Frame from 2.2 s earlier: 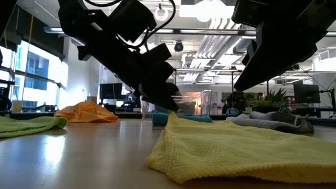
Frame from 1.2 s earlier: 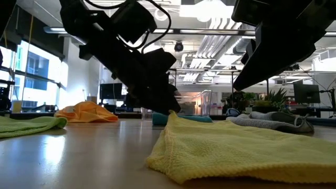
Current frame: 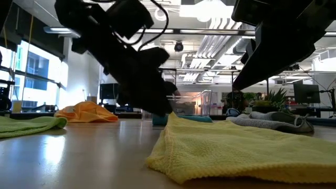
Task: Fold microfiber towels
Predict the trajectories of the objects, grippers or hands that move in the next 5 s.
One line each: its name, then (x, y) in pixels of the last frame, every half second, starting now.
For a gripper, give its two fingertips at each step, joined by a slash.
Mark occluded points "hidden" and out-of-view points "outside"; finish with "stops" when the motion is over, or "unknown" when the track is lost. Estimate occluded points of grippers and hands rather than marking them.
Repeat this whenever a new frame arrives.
yellow microfiber towel: (239, 148) (239, 148) (239, 148) (239, 148) (237, 147) (235, 146) (233, 144) (228, 143) (227, 143) stops
robot's left gripper: (164, 115)/(171, 112) (171, 114)/(176, 113) (175, 110)/(175, 110) (165, 119)/(173, 116) (173, 118)/(175, 117) (176, 113)/(176, 113) (177, 110)/(177, 110) (175, 110)/(175, 110) (169, 99)/(172, 99) (155, 88)/(152, 87) (148, 118)/(148, 118)
robot's right gripper: (237, 87)/(237, 87) (237, 87)/(237, 87) (237, 87)/(237, 87) (236, 86)/(236, 86) (236, 85)/(236, 85) (235, 97)/(235, 97) (282, 102)/(282, 102) (328, 181)/(328, 181) (335, 123)/(303, 126) (285, 107)/(266, 108) (185, 105)/(185, 105)

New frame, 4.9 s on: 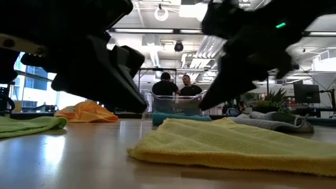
yellow microfiber towel: (228, 145) (229, 145) (226, 145) (218, 147) (218, 147) (217, 148) (216, 149) (216, 149) (215, 150) (207, 143) (203, 137)
robot's left gripper: (144, 110)/(143, 110) (159, 146)/(159, 146) (141, 150)/(141, 150) (114, 95)/(108, 95) (51, 87)/(47, 87) (65, 100)/(45, 100) (60, 105)/(31, 106) (60, 106)/(32, 107) (60, 106)/(32, 107) (78, 89)/(38, 90) (102, 108)/(56, 127)
robot's right gripper: (199, 108)/(199, 108) (183, 120)/(183, 120) (193, 128)/(193, 128) (184, 115)/(185, 115) (275, 80)/(247, 83) outside/(285, 137) outside/(286, 108) outside/(318, 131) outside/(323, 173) (276, 127)/(275, 127) (262, 90)/(262, 90)

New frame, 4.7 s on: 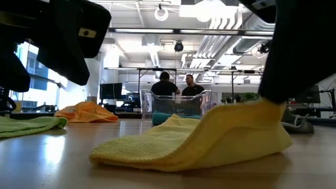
yellow microfiber towel: (202, 139) (204, 136) (206, 134) (215, 135) (209, 148) (205, 142) (203, 141) (197, 141) (189, 151) (188, 149) (191, 106)
robot's left gripper: (86, 80)/(35, 86) (112, 115)/(66, 142) (144, 143)/(123, 162) (114, 161)/(113, 162) (107, 126)/(107, 126) (127, 114)/(127, 114) (124, 115)/(124, 115) (104, 89)/(88, 87) (82, 117)/(25, 138) (98, 143)/(59, 167) (56, 99)/(55, 99)
robot's right gripper: (267, 97)/(266, 97) (259, 89)/(259, 89) (254, 82)/(254, 82) outside outside/(295, 101) outside/(300, 118) outside/(281, 158) (298, 177)/(295, 175) (294, 159)/(293, 159) (285, 154)/(285, 154) (299, 88)/(299, 88)

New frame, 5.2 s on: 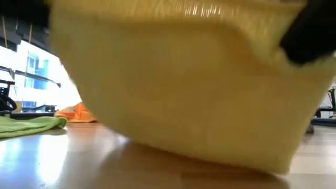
yellow microfiber towel: (193, 78) (178, 75) (183, 76) (178, 90) (172, 108) (169, 117) (169, 122) (168, 125) (167, 127) (167, 129) (168, 131)
robot's left gripper: (59, 22)/(58, 22) (56, 1)/(56, 1) (100, 20)/(100, 20) (131, 41)/(131, 41) (143, 75)/(143, 75) (143, 94)/(143, 94) (142, 104)/(142, 104) (141, 94)/(142, 93) (141, 81)/(141, 81) (159, 115)/(159, 115) (156, 116)/(156, 116)
robot's right gripper: (300, 51)/(300, 51) (294, 21)/(294, 21) (279, 40)/(279, 40) (227, 46)/(227, 46) (220, 80)/(220, 80) (218, 100)/(218, 100) (214, 105)/(216, 104) (223, 70)/(227, 69) (200, 96)/(200, 96) (211, 126)/(211, 126) (217, 129)/(217, 129)

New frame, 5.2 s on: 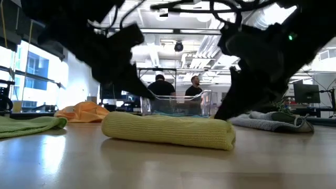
yellow microfiber towel: (168, 131) (169, 131) (183, 130) (184, 131) (192, 129) (194, 128) (195, 128) (194, 129) (192, 129) (190, 129) (193, 131)
robot's left gripper: (154, 98)/(154, 98) (159, 81)/(159, 81) (147, 118)/(147, 118) (143, 121)/(143, 121) (147, 126)/(147, 126) (144, 104)/(144, 104) (176, 94)/(176, 94) (160, 137)/(160, 137) (138, 114)/(138, 114) (144, 125)/(144, 125) (165, 138)/(165, 138)
robot's right gripper: (216, 119)/(216, 119) (211, 115)/(211, 115) (231, 132)/(231, 132) (227, 108)/(227, 108) (238, 128)/(238, 128) (209, 93)/(209, 93) (181, 111)/(181, 111) (187, 123)/(187, 123) (186, 117)/(186, 117) (194, 101)/(194, 101) (236, 97)/(222, 99)

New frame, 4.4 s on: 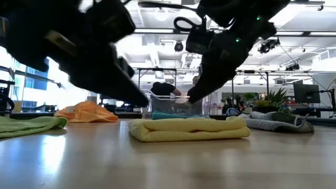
yellow microfiber towel: (190, 129) (193, 130) (196, 131) (197, 131) (197, 130) (195, 128) (190, 123) (182, 116) (184, 111) (204, 110) (213, 108)
robot's left gripper: (147, 107)/(147, 107) (163, 140)/(163, 140) (172, 132)/(172, 132) (174, 130)/(174, 130) (151, 123)/(140, 129) (148, 121)/(135, 133) (150, 116)/(139, 128) (136, 114)/(126, 128) (138, 104)/(136, 108) (165, 99)/(165, 99) (180, 96)/(180, 96)
robot's right gripper: (191, 102)/(191, 102) (220, 94)/(215, 96) (243, 119)/(220, 112) (242, 149)/(223, 140) (220, 140)/(219, 139) (215, 136)/(215, 135) (202, 124)/(202, 124) (194, 112)/(194, 112) (196, 106)/(194, 109) (205, 65)/(197, 77) (202, 91)/(198, 91)

